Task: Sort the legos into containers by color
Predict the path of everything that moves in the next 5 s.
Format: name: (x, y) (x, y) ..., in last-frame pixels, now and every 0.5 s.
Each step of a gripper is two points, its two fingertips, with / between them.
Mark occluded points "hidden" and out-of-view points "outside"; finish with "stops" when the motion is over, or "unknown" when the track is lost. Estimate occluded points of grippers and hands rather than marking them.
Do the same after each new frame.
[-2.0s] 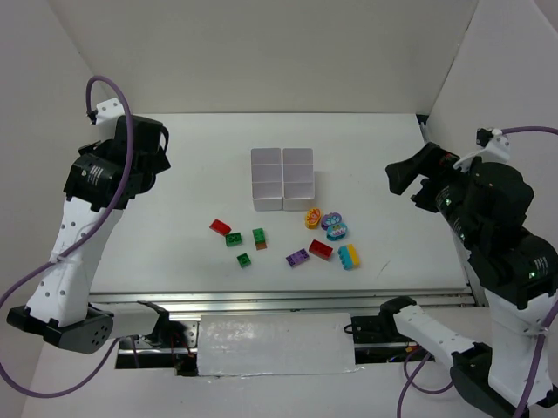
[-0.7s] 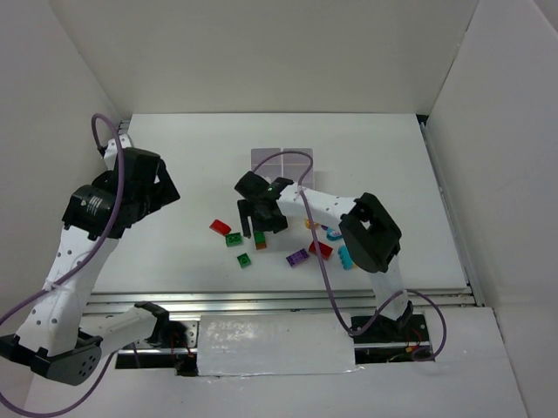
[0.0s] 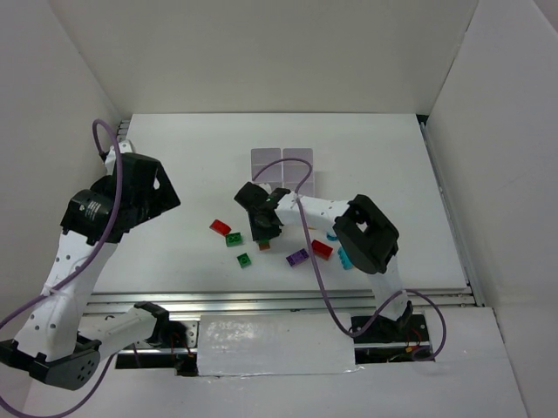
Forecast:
green lego brick: (262, 237) (256, 209) (266, 196) (267, 191) (263, 192) (264, 194) (265, 195) (266, 195) (269, 194) (279, 191) (286, 166)
brown lego plate: (263, 243) (258, 216) (262, 200) (262, 195) (258, 196) (258, 198) (258, 199) (258, 199) (259, 197) (260, 190) (252, 176)
robot's left gripper: (136, 212)/(170, 197) (185, 204)/(214, 196) (247, 200)/(258, 203) (256, 203)/(261, 208) (259, 200)/(262, 203) (260, 202)/(262, 204) (260, 205)/(262, 207) (261, 205)/(262, 207) (261, 204)/(263, 206) (259, 198)/(261, 200) (249, 184)/(254, 186)
robot's right gripper: (259, 240)/(267, 238) (254, 212)/(262, 211) (263, 196)/(264, 195) (262, 195)/(261, 194) (257, 192)/(257, 190) (254, 191)/(255, 189) (263, 191)/(265, 188) (265, 192)/(267, 189) (266, 192)/(266, 191) (279, 193)/(279, 191) (286, 166)/(292, 166)

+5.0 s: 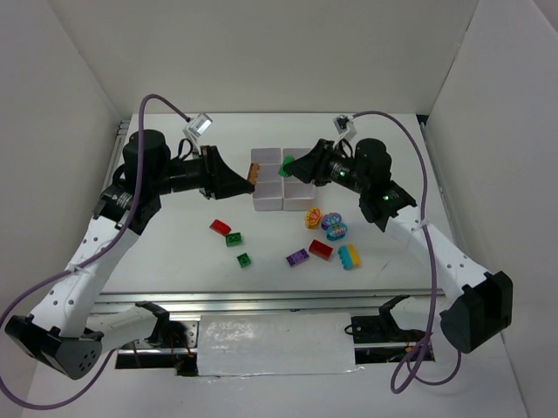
brown lego plate: (253, 176) (245, 185) (244, 189) (244, 192) (246, 194) (252, 194) (258, 192) (258, 191) (275, 174) (295, 165) hidden
robot's left gripper: (249, 184)/(254, 186) (241, 194)/(248, 195) (239, 197)/(246, 199) (240, 201)/(247, 203) (241, 202)/(247, 205) (243, 201)/(248, 204) (256, 198)/(257, 201) (256, 198)/(258, 200) (244, 194)/(258, 197) (213, 204)/(237, 202) (212, 209)/(236, 208)
robot's right gripper: (286, 166)/(292, 166) (306, 158)/(315, 159) (302, 153)/(311, 154) (299, 154)/(308, 154) (296, 152)/(308, 153) (283, 149)/(300, 150) (261, 166)/(263, 163) (251, 187)/(251, 187) (268, 168)/(272, 166) (295, 159)/(305, 159) (299, 158)/(308, 158)

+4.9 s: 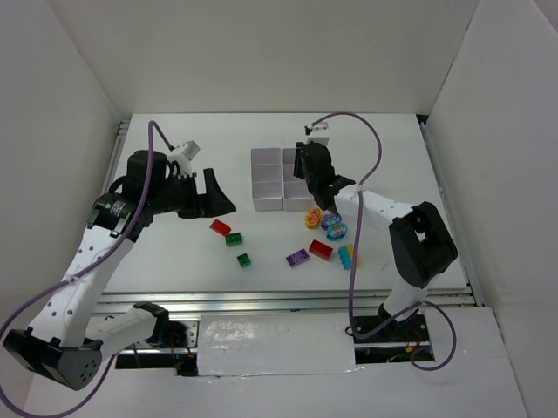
robot's left gripper: (211, 208)/(235, 207) (214, 209)/(236, 209) (214, 212)/(237, 211) (193, 206)/(220, 197) (158, 202)/(187, 184) (160, 201)/(190, 183) (168, 202)/(197, 188) (170, 205)/(199, 191) (175, 205)/(204, 194) (177, 205)/(205, 194) (180, 205)/(208, 194)
robot's right gripper: (299, 160)/(309, 160) (297, 157)/(307, 157) (292, 158)/(309, 158) (268, 169)/(290, 167) (231, 249)/(256, 238) (236, 269)/(255, 257) (242, 263)/(249, 259) (256, 190)/(266, 188) (290, 163)/(299, 163) (292, 164)/(302, 164) (295, 161)/(304, 161)

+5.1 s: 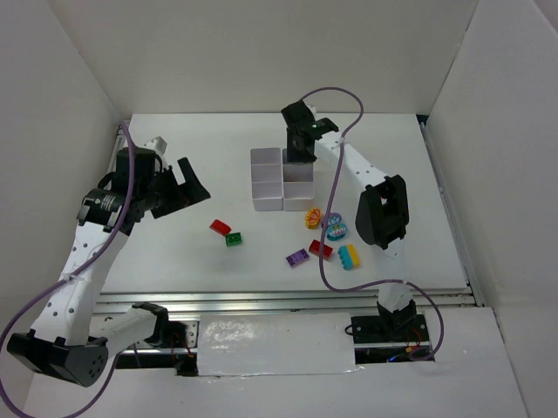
robot's left gripper: (180, 205)/(208, 194) (181, 204)/(209, 193) (157, 206)/(186, 188) (130, 213)/(157, 188) (143, 215)/(171, 194) (145, 214)/(173, 194) (148, 210)/(177, 191) (153, 210)/(182, 193) (157, 207)/(186, 190) (160, 209)/(188, 193) (157, 212)/(185, 194)
robot's right gripper: (295, 160)/(304, 161) (291, 160)/(310, 160) (243, 188)/(269, 183) (224, 244)/(247, 236) (227, 245)/(244, 239) (234, 241)/(249, 237) (271, 144)/(286, 144) (289, 157)/(303, 157) (290, 161)/(305, 161) (287, 156)/(307, 157) (263, 170)/(288, 163)

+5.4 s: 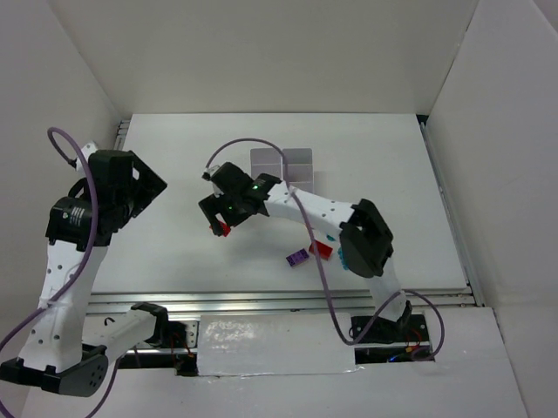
red lego brick: (221, 227) (221, 228) (221, 228) (255, 178) hidden hidden hidden hidden hidden hidden hidden
robot's left gripper: (133, 207)/(160, 182) (140, 209)/(169, 188) (145, 208)/(174, 189) (143, 204)/(173, 186) (163, 207)/(191, 191) (172, 206)/(199, 192) (174, 205)/(201, 193) (178, 209)/(205, 197) stops
robot's right gripper: (216, 231)/(236, 218) (208, 230)/(225, 218) (218, 232)/(225, 227) (231, 187)/(240, 182) (296, 185)/(304, 180) (302, 184)/(310, 179) (301, 188)/(309, 183) (300, 190)/(308, 185) (299, 189)/(307, 184) (300, 196)/(305, 188) (299, 187)/(301, 178)

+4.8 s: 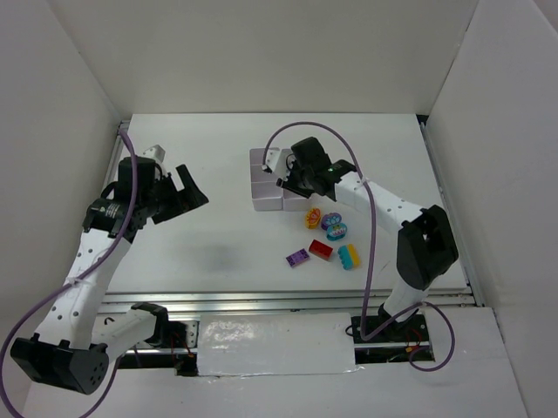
tall red lego block: (321, 250) (321, 250) (321, 250) (321, 250) (321, 250) (321, 250) (321, 250) (321, 250) (320, 251) (309, 231) (266, 201)
robot's left gripper: (179, 210)/(206, 199) (177, 209)/(204, 199) (176, 209)/(204, 199) (176, 211)/(204, 200) (178, 210)/(205, 198) (180, 209)/(207, 197) (185, 207)/(211, 196) (186, 207)/(212, 197) (187, 207)/(213, 198) (202, 201)/(225, 194) (247, 191)/(252, 198)
robot's right gripper: (297, 188)/(301, 179) (301, 189)/(303, 180) (303, 196)/(305, 187) (300, 197)/(306, 179) (300, 181)/(308, 168) (301, 221)/(325, 208) (316, 245)/(329, 238) (311, 253)/(328, 244) (314, 255)/(325, 248) (303, 233)/(312, 230) (261, 202)/(264, 200)

